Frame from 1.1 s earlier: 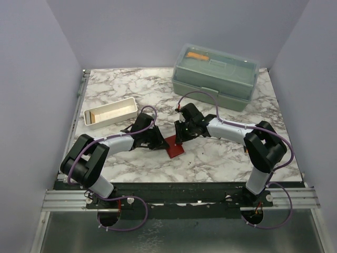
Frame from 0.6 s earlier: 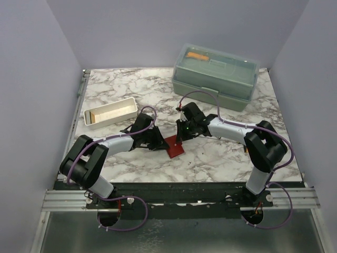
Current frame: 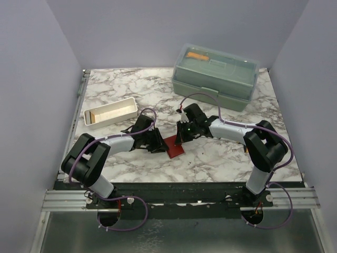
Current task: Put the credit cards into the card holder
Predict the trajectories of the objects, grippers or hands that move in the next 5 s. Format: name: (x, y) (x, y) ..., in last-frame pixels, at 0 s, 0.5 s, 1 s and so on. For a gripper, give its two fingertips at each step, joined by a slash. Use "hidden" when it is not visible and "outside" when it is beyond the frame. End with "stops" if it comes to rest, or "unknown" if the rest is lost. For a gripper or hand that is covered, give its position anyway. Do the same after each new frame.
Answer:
red leather card holder: (174, 147) (174, 147) (174, 147) (174, 147) (174, 146) (175, 145) (175, 145) (178, 144) (181, 142) stops
robot's left gripper: (165, 150)/(169, 148) (165, 150)/(169, 148) (166, 150)/(168, 148) (166, 150)/(168, 148) (166, 150)/(168, 148) (165, 149)/(168, 148) (164, 145)/(169, 142) (164, 149)/(174, 144) (176, 141)/(186, 136) (150, 93)/(166, 93) (111, 80)/(130, 87)
robot's right gripper: (175, 143)/(175, 143) (175, 144)/(175, 144) (175, 145)/(175, 145) (174, 146)/(174, 146) (174, 145)/(174, 145) (173, 146)/(173, 146) (174, 140)/(176, 141) (184, 124)/(192, 125) (205, 116)/(219, 115) (234, 100)/(251, 96) (250, 102)/(268, 94)

